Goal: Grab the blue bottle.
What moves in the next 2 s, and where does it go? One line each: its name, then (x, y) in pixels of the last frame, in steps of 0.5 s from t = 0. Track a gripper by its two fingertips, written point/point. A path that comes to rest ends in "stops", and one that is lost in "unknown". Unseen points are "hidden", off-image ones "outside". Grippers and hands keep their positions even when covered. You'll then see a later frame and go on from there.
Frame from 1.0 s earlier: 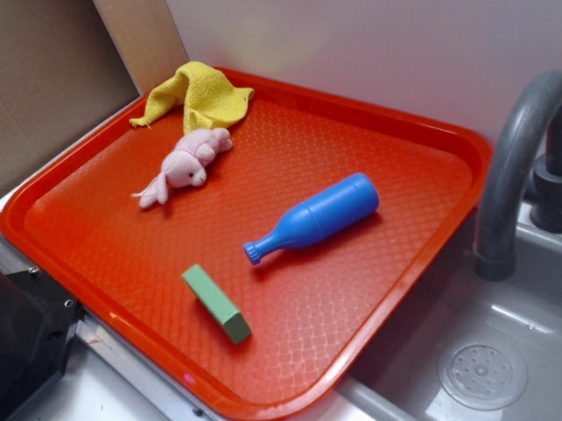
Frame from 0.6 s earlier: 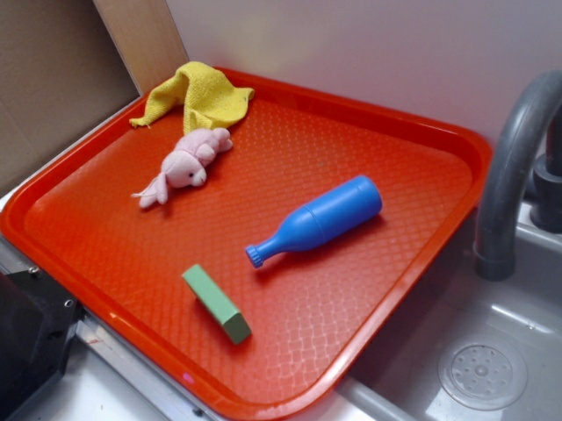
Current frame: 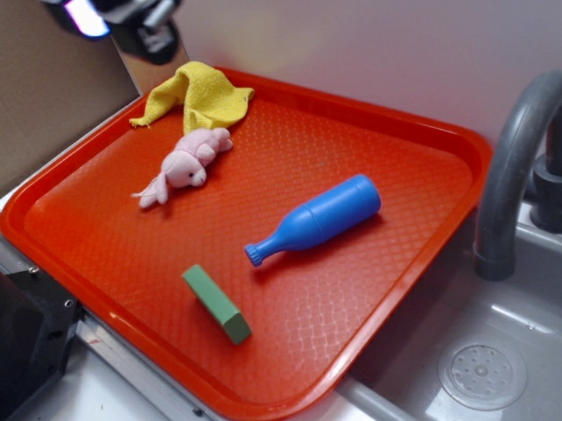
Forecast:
blue plastic bottle: (321, 218) (321, 218) (313, 210) (312, 203) (258, 130)
robot's right gripper: (104, 29)/(153, 47) (259, 115)/(308, 147) (310, 194)/(352, 236) (330, 215)/(362, 253) (266, 127)/(300, 160)

